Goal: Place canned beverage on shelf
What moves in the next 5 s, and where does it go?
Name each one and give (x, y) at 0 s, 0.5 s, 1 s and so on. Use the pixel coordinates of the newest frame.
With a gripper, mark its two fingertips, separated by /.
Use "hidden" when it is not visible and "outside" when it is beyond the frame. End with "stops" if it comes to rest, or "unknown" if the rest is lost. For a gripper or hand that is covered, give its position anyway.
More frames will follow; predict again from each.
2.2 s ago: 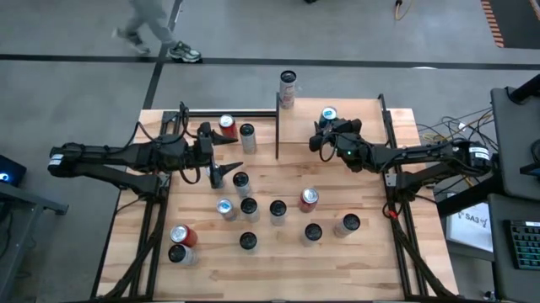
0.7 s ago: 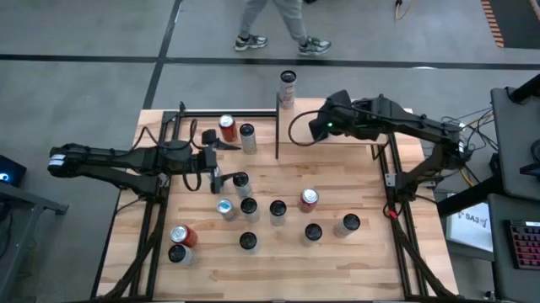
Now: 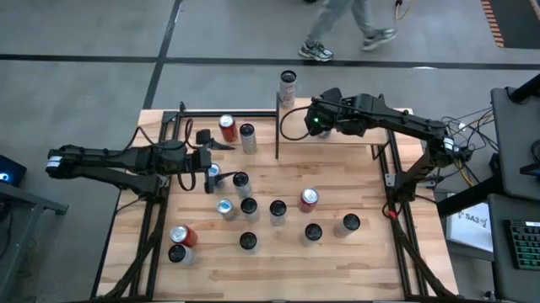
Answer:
blue and teal drink can: (326, 123) (328, 123) (330, 122) (332, 121) (334, 120) (335, 120) (337, 119) (337, 118) hidden hidden hidden
robot's right gripper: (330, 111)/(330, 111) (331, 110)/(331, 110) (333, 111)/(333, 110) (337, 108)/(337, 108) (333, 105)/(334, 105) (325, 114)/(325, 114) (329, 110)/(330, 110) (329, 109)/(329, 109) (332, 126)/(332, 126) (342, 121)/(343, 121) (343, 112)/(343, 112)

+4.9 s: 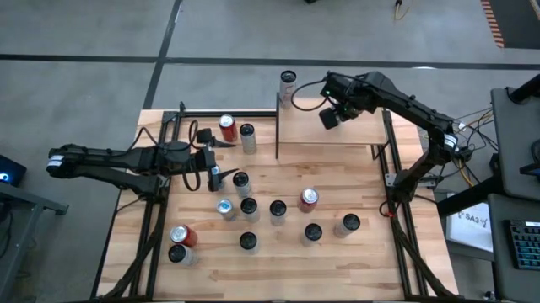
blue and teal drink can: hidden hidden (337, 107) (339, 104) (340, 103) (343, 101) (347, 98) stops
robot's left gripper: (236, 147)/(239, 168) (236, 147)/(239, 168) (236, 147)/(239, 168) (236, 147)/(239, 168) (236, 146)/(239, 167) (236, 147)/(239, 167) (236, 147)/(239, 167) (236, 147)/(239, 167) (240, 161)/(240, 181) (241, 171)/(241, 189) (243, 173)/(243, 192)
robot's right gripper: (343, 113)/(343, 113) (335, 118)/(335, 118) (333, 111)/(333, 111) (334, 107)/(334, 107) (332, 103)/(332, 103) (336, 99)/(336, 99) (339, 96)/(339, 96) (332, 94)/(332, 94) (309, 116)/(309, 116) (297, 151)/(297, 151) (294, 163)/(294, 163)

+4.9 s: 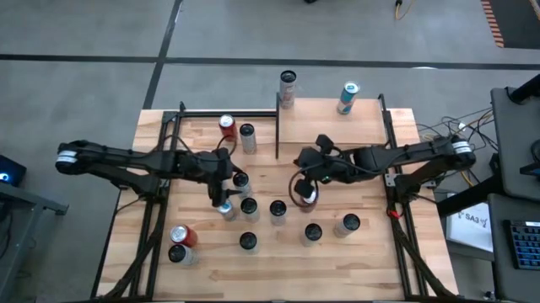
silver can with black lid: (242, 185) (242, 185) (242, 185) (242, 185) (242, 184) (242, 184) (240, 177) (240, 168) stops
robot's left gripper: (243, 173)/(242, 191) (245, 173)/(245, 192) (245, 173)/(244, 192) (244, 169)/(243, 188) (243, 170)/(243, 189) (246, 173)/(245, 189) (242, 168)/(242, 182) (239, 156)/(236, 173) stops
robot's right gripper: (294, 163)/(294, 162) (305, 165)/(305, 165) (308, 166)/(308, 166) (307, 166)/(307, 166) (307, 166)/(307, 166) (307, 166)/(307, 165) (306, 164)/(306, 164) (294, 166)/(294, 165) (276, 165)/(277, 164) (260, 175)/(264, 160) (244, 179)/(249, 156)

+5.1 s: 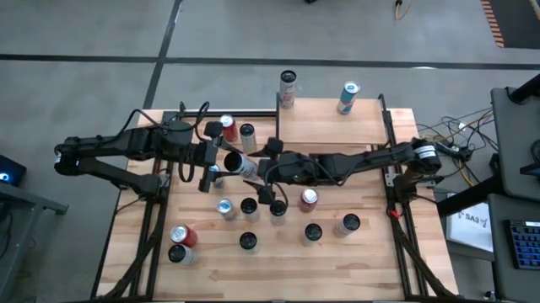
silver can with black lid: (242, 167) (248, 156) (260, 134) (290, 114) (307, 108) (308, 109) stops
robot's left gripper: (242, 154)/(239, 171) (243, 151)/(238, 174) (225, 134)/(223, 159) (219, 134)/(220, 158) (224, 143)/(226, 165) (226, 146)/(229, 168) stops
robot's right gripper: (244, 178)/(248, 155) (245, 170)/(248, 156) (254, 148)/(260, 135) (287, 123)/(298, 115) (302, 112)/(313, 107) (302, 112)/(314, 108) (302, 113)/(314, 109) (302, 115)/(315, 110) (301, 116)/(316, 111) (304, 111)/(321, 105) (302, 126)/(315, 118)

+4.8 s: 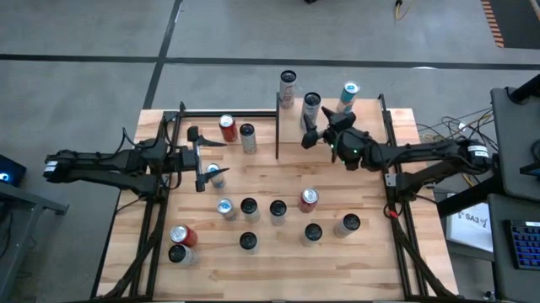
silver can with black lid: (310, 111) (310, 111) (309, 110) (309, 105) (309, 100) (307, 97) (306, 95) (303, 93) stops
robot's right gripper: (304, 116)/(320, 108) (308, 127)/(311, 125) (311, 119)/(311, 119) (310, 111)/(310, 111) (314, 104)/(314, 104) (318, 99)/(318, 99) (313, 103)/(313, 103) (306, 107)/(306, 107) (300, 110)/(300, 110) (293, 98)/(293, 98) (296, 94)/(296, 94)

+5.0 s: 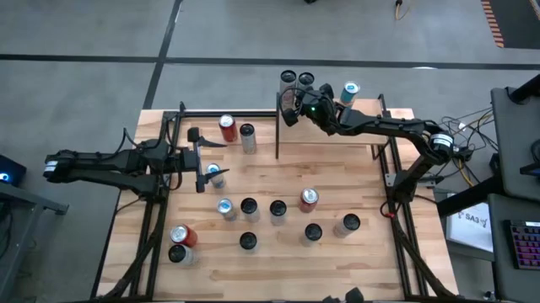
robot's left gripper: (227, 147)/(229, 168) (229, 148)/(231, 169) (238, 158)/(240, 177) (228, 164)/(230, 182) (215, 167)/(218, 184) (213, 161)/(216, 179) (213, 161)/(217, 178) (214, 161)/(217, 178) (214, 161)/(218, 178) (223, 150)/(227, 168) (225, 124)/(230, 141)
robot's right gripper: (296, 94)/(296, 94) (287, 114)/(287, 114) (283, 149)/(283, 149) (284, 161)/(284, 161) (284, 163)/(284, 162) (284, 162)/(284, 162) (284, 163)/(284, 163) (284, 163)/(284, 163) (284, 163)/(284, 163) (285, 165)/(285, 165) (291, 160)/(291, 160)

